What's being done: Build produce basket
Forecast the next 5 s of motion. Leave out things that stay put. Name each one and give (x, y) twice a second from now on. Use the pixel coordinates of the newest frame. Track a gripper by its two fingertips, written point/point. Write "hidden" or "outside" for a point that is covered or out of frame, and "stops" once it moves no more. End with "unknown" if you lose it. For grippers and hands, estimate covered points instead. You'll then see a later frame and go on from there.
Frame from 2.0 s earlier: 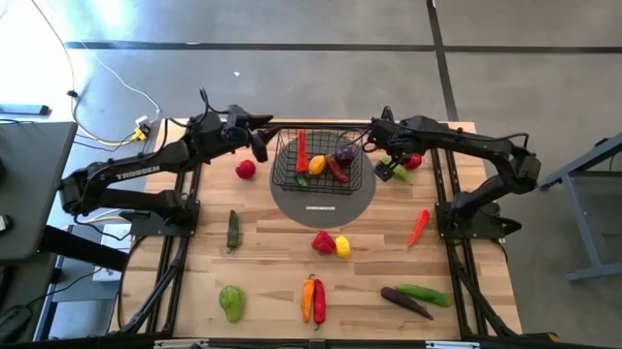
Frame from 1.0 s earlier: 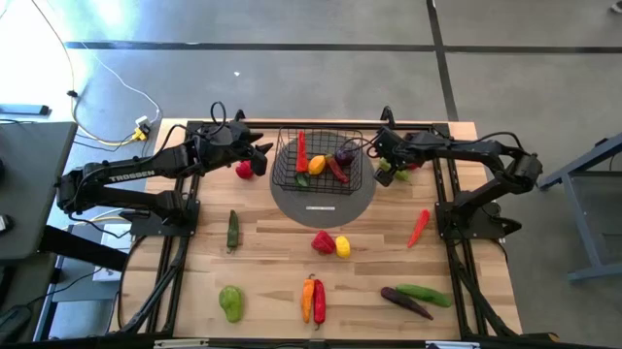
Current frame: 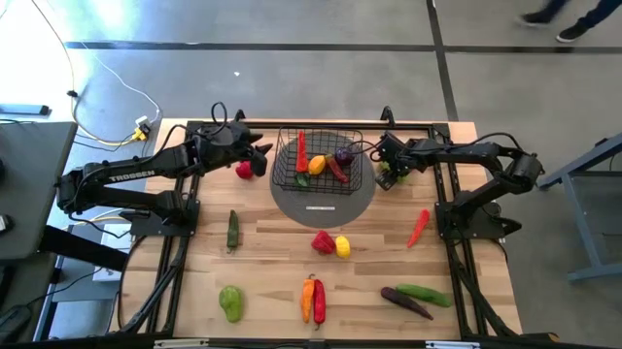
light green gourd: (396, 170) (393, 166) (384, 146) (361, 140) (345, 143) (334, 159) (329, 181) stops
robot's left gripper: (263, 136)/(272, 145) (263, 146)/(271, 155) (265, 158)/(272, 169) (259, 172)/(266, 183) (261, 181)/(266, 192) (251, 199)/(257, 211) (234, 211)/(243, 218) (227, 219)/(238, 222) (225, 223)/(237, 226) (225, 228)/(237, 231) (230, 229)/(234, 231)
robot's right gripper: (387, 176)/(394, 170) (388, 170)/(393, 167) (378, 151)/(384, 148) (355, 147)/(361, 143) (336, 146)/(342, 143) (331, 150)/(345, 144) (328, 155)/(343, 148) (327, 158)/(341, 152) (327, 160)/(341, 152) (327, 160)/(341, 152) (326, 165)/(339, 156)

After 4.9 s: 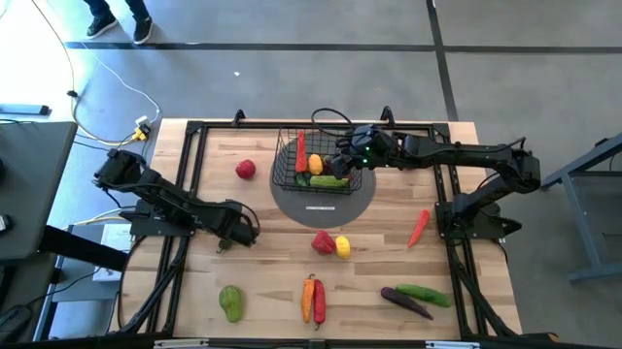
dark green chili pepper: (230, 232) (237, 221) hidden (276, 167) (287, 163) (299, 164) (308, 181) stops
robot's left gripper: (228, 229)/(234, 232) (242, 218)/(246, 221) (255, 186)/(258, 189) (278, 165)/(281, 169) (291, 149)/(294, 154) (300, 149)/(305, 157) (296, 144)/(303, 155) (278, 147)/(284, 158) (266, 161)/(273, 172) stops
robot's right gripper: (326, 163)/(340, 154) (324, 179)/(336, 167) (323, 197)/(335, 185) (331, 209)/(346, 198) (334, 219)/(351, 208) (344, 228)/(364, 220) (345, 239)/(366, 230) (338, 248)/(358, 239) (336, 253)/(356, 242) (337, 252)/(353, 243) (340, 252)/(348, 248)

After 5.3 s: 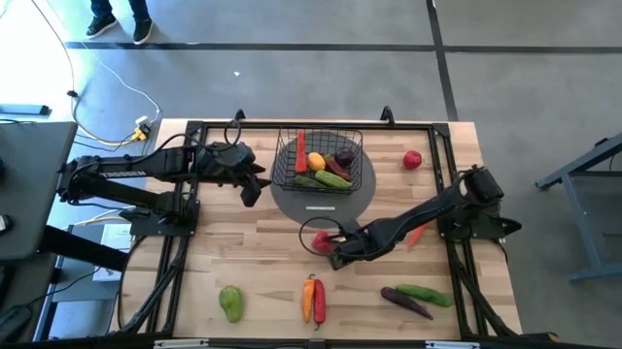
small yellow pepper: (342, 245) (342, 224) (339, 172) (341, 149) (346, 179) stops
robot's left gripper: (266, 171)/(272, 182) (266, 185)/(273, 195) (269, 202)/(277, 210) (272, 221)/(281, 228) (283, 241)/(292, 248) (287, 256)/(294, 262) (257, 277)/(265, 284) (230, 278)/(239, 283) (215, 268)/(225, 273) (211, 270)/(222, 275) (205, 279)/(223, 284)
robot's right gripper: (343, 255)/(350, 251) (339, 229)/(345, 225) (337, 180)/(343, 175) (340, 157)/(347, 149) (341, 150)/(351, 140) (339, 154)/(348, 145) stops

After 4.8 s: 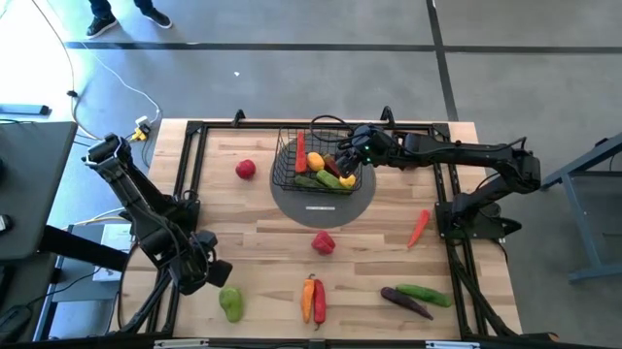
green chayote: (231, 303) (231, 303) (231, 303) (231, 303) (231, 302) (231, 301) (240, 281) (256, 246) (271, 200) (279, 158) (293, 161)
robot's left gripper: (206, 271)/(221, 278) (210, 294)/(227, 297) (216, 305)/(233, 309) (218, 308)/(236, 312) (222, 309)/(240, 312) (223, 305)/(236, 309) (231, 294)/(242, 300) (253, 250)/(262, 258) (268, 203)/(276, 211) (280, 158)/(288, 166) (287, 145)/(295, 152)
robot's right gripper: (339, 154)/(349, 146) (339, 155)/(349, 146) (339, 155)/(349, 146) (339, 155)/(349, 146) (339, 155)/(349, 146) (338, 157)/(348, 148) (334, 171)/(342, 160) (331, 189)/(339, 179) (333, 196)/(342, 187) (334, 192)/(343, 182) (334, 191)/(343, 182)

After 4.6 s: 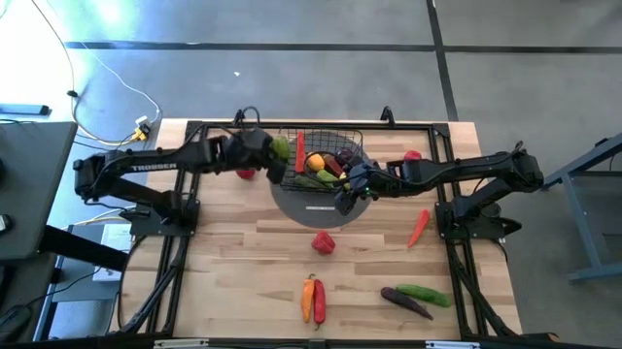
green chayote: (280, 150) (296, 164) (313, 177) stops
red bell pepper: (324, 242) (324, 242) (324, 242) (324, 242) (324, 242) (324, 242) (324, 242) (324, 243) (324, 243) (315, 209) (322, 174)
robot's left gripper: (279, 152)/(288, 159) (291, 147)/(298, 155) (296, 155)/(304, 166) (290, 154)/(297, 168) (281, 157)/(286, 172) (262, 161)/(269, 179) (250, 157)/(259, 174) (246, 149)/(257, 167) (234, 140)/(247, 158) (228, 134)/(242, 150) (228, 135)/(242, 151)
robot's right gripper: (334, 191)/(343, 182) (334, 191)/(343, 182) (332, 196)/(346, 183) (333, 207)/(346, 194) (330, 231)/(341, 215) (325, 250)/(333, 231) (324, 253)/(333, 234) (320, 254)/(328, 239) (322, 254)/(326, 246) (316, 221)/(321, 212) (320, 182)/(328, 176)

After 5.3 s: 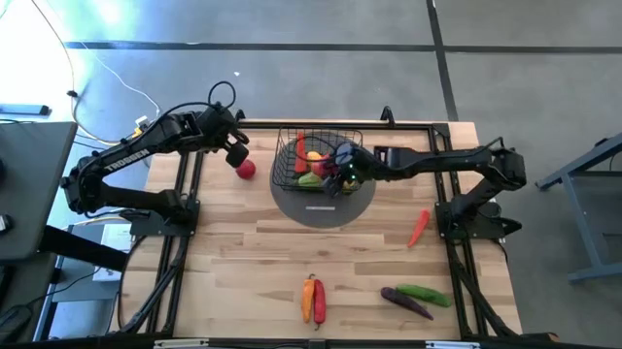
red pomegranate: (246, 170) (246, 170) (246, 170) (246, 170) (246, 170) (246, 170) (245, 169) (244, 167) (245, 158) (257, 131) (276, 129)
robot's left gripper: (224, 132)/(240, 146) (221, 137)/(242, 147) (227, 145)/(248, 152) (232, 155)/(254, 160) (234, 163)/(254, 170) (233, 165)/(252, 173) (234, 167)/(253, 175) (235, 169)/(250, 176) (238, 160)/(250, 167) (251, 129)/(262, 137) (279, 127)/(287, 137)
robot's right gripper: (322, 177)/(330, 169) (331, 170)/(340, 161) (332, 168)/(341, 158) (333, 166)/(341, 156) (333, 166)/(341, 156) (333, 166)/(341, 156) (333, 166)/(341, 156) (333, 166)/(341, 156) (333, 166)/(342, 156) (332, 170)/(342, 162) (335, 182)/(345, 174)

